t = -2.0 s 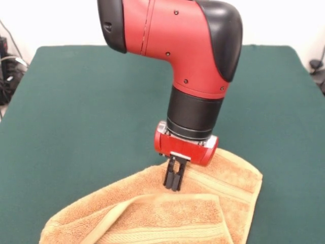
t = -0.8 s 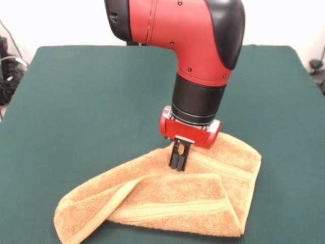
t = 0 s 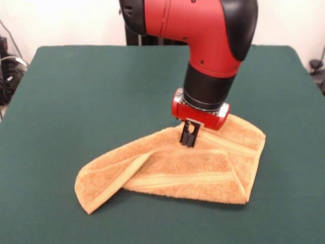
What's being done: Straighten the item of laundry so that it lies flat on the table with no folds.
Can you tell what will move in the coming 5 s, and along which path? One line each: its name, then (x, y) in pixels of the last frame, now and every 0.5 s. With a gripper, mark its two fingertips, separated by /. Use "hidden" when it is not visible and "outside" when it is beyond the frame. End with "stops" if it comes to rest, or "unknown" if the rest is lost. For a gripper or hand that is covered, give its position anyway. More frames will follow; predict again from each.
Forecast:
orange towel: (176, 163) (180, 150) (180, 146) (181, 145) (181, 146) (181, 146) (181, 146) (180, 146) (179, 147) (179, 148) (179, 151)
gripper: (186, 144)/(186, 144) (189, 132)/(189, 132) (189, 126)/(189, 126) (190, 126)/(190, 126) (190, 128)/(190, 128) (190, 128)/(190, 128) (189, 128)/(189, 128) (189, 128)/(189, 128) (184, 132)/(184, 132) (182, 138)/(182, 138) (182, 145)/(182, 145)

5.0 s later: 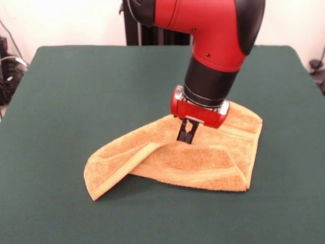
orange towel: (179, 151) (178, 155) (173, 167) (171, 181) (171, 184) (172, 187) (170, 197) stops
gripper: (182, 145)/(182, 145) (175, 168)/(175, 168) (170, 182)/(170, 182) (170, 199)/(170, 199) (174, 198)/(174, 198) (194, 204)/(194, 204) (207, 216)/(207, 216) (203, 226)/(203, 226) (201, 224)/(201, 224) (183, 210)/(183, 210) (167, 200)/(167, 200)

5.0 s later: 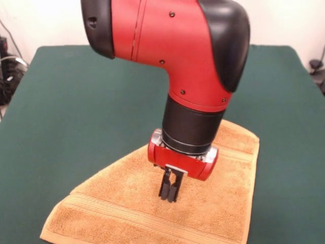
orange towel: (170, 199) (170, 199) (170, 200) (169, 202) (171, 214) (177, 226) (183, 236) (189, 240) (193, 242) stops
gripper: (167, 200)/(167, 200) (169, 199)/(169, 199) (169, 207)/(169, 207) (168, 210)/(168, 210) (169, 227)/(169, 227) outside outside outside outside outside outside

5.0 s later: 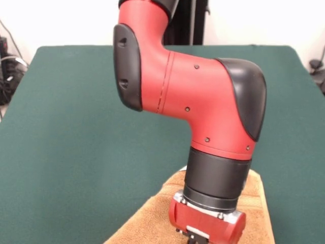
orange towel: (193, 241) (193, 240) (192, 239) (194, 232) (196, 221) (197, 219) (198, 218) (200, 213) (203, 208) stops
gripper: outside outside outside outside (204, 231)/(204, 231) (204, 229)/(204, 229) (205, 227)/(205, 227) (210, 221)/(210, 221) (213, 215)/(213, 215) stops

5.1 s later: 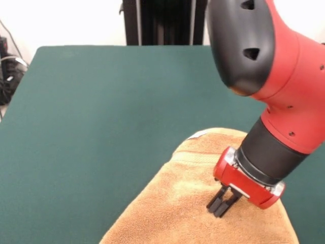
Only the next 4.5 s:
orange towel: (203, 207) (204, 206) (204, 206) (206, 203) (206, 201) (207, 200) stops
gripper: (215, 214)/(215, 214) (215, 212)/(215, 212) (215, 211)/(215, 211) (217, 207)/(217, 207) (216, 205)/(216, 205) stops

